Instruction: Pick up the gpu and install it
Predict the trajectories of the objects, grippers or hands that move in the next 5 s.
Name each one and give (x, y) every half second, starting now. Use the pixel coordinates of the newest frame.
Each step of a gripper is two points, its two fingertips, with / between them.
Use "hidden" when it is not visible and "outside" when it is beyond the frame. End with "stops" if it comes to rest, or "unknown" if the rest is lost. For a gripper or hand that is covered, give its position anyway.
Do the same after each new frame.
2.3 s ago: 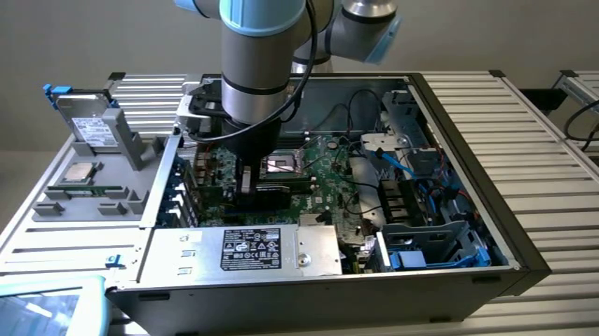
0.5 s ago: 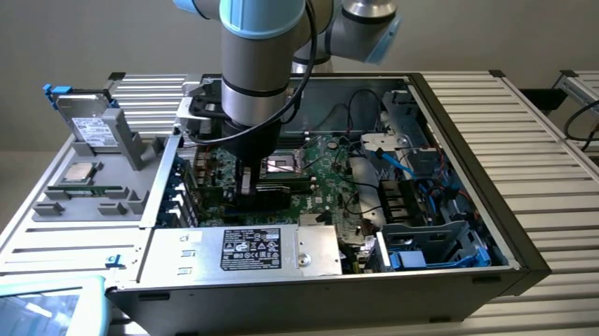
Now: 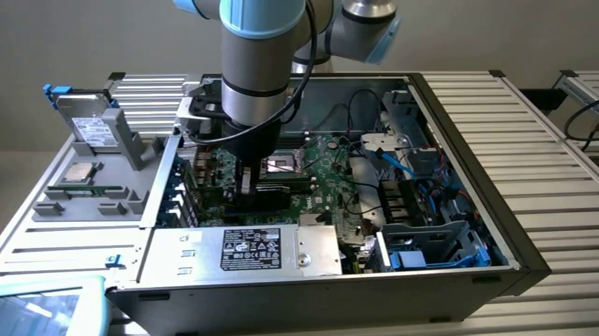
gripper: (247, 193)/(246, 205) (247, 192)/(245, 205) (247, 188)/(245, 209) (246, 180)/(244, 202) (246, 174)/(244, 196) (248, 177)/(247, 193) (252, 178)/(251, 193) (253, 179)/(253, 186) (254, 174)/(253, 176) stops

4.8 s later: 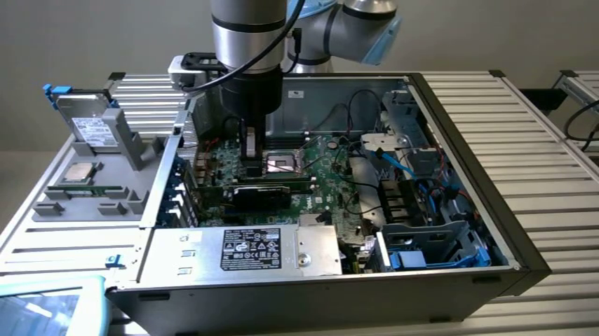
gripper: (254, 173)/(254, 174) (254, 173)/(254, 174) (254, 173)/(254, 174) (248, 174)/(248, 175) (240, 175)/(240, 176) (235, 177)/(235, 178) (234, 178)/(234, 179) (232, 179)/(232, 180) (231, 181)/(231, 182) stops

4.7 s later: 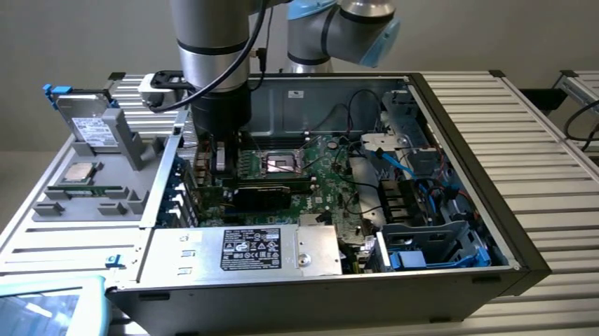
gripper: (231, 183)/(231, 184) (231, 185)/(231, 186) (231, 185)/(231, 186) (231, 187)/(231, 188) (231, 188)/(231, 189) (231, 188)/(231, 189) (231, 188)/(231, 189) (231, 187)/(231, 188) (230, 183)/(230, 184) (238, 182)/(238, 183) (252, 182)/(252, 183)

